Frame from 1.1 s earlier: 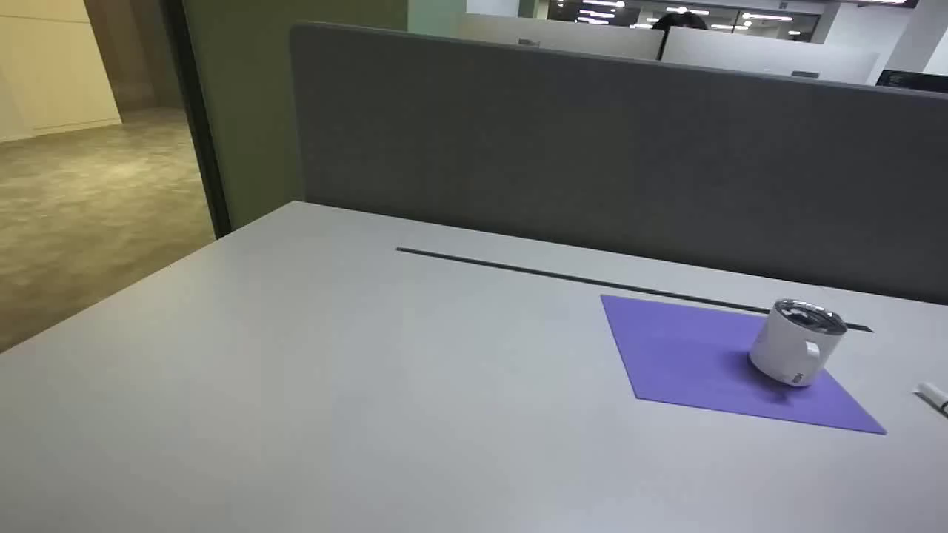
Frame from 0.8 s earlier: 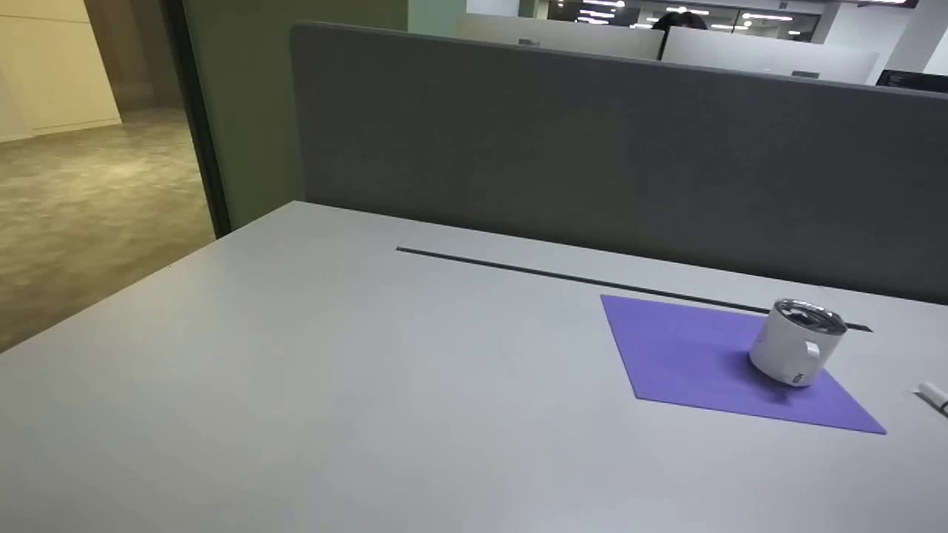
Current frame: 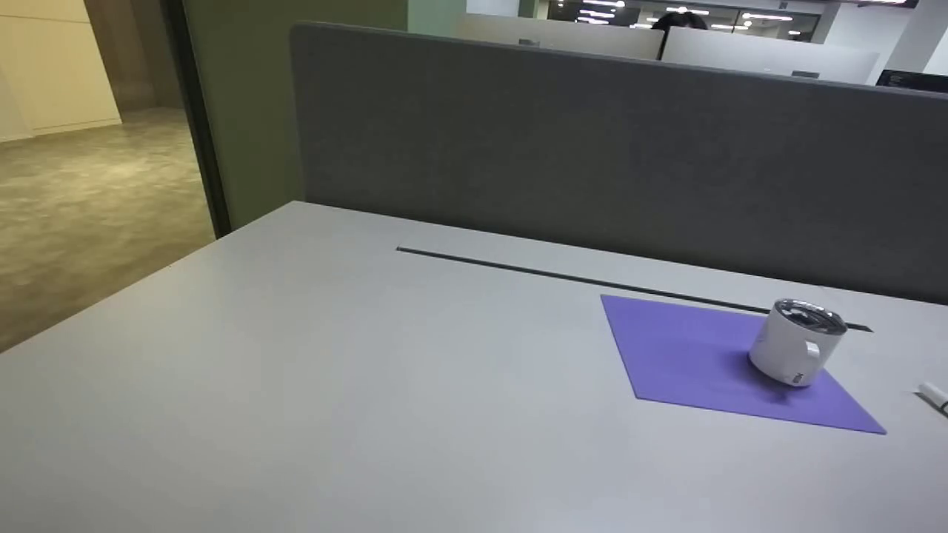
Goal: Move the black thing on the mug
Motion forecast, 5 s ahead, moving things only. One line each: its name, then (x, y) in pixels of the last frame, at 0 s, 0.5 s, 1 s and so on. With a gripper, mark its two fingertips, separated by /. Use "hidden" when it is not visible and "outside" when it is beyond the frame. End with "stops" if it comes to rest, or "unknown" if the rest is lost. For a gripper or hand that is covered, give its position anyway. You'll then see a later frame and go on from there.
black robot gripper: outside outside outside (887, 228)/(898, 231) (887, 228)/(898, 231) (879, 224)/(891, 227) (847, 228)/(856, 232) (823, 265)/(831, 268) (807, 285)/(816, 288) (795, 296)/(804, 300) (784, 308)/(792, 312)

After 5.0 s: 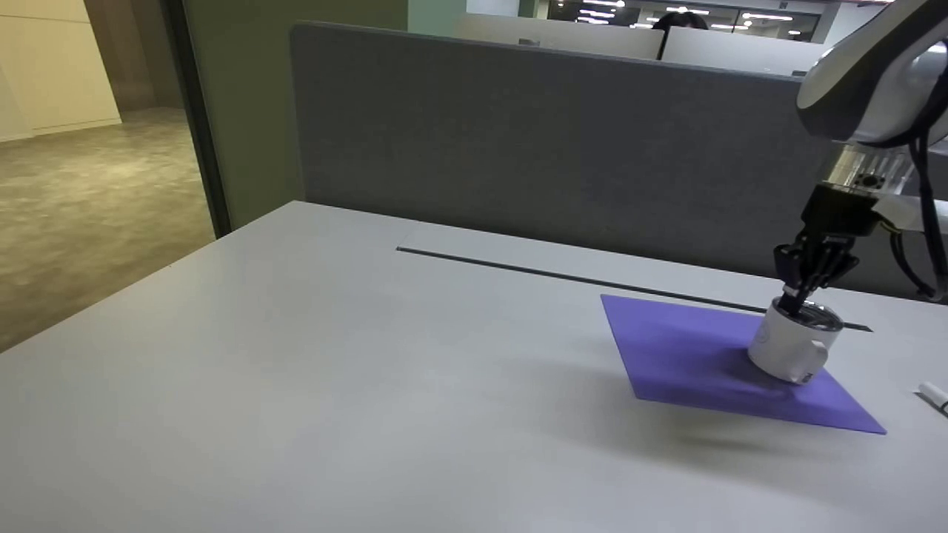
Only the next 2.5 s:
black robot gripper: (784, 308)/(792, 312) (785, 309)/(794, 314) (789, 302)/(798, 306) (793, 289)/(802, 292) (807, 221)/(820, 225) (841, 197)/(871, 200)

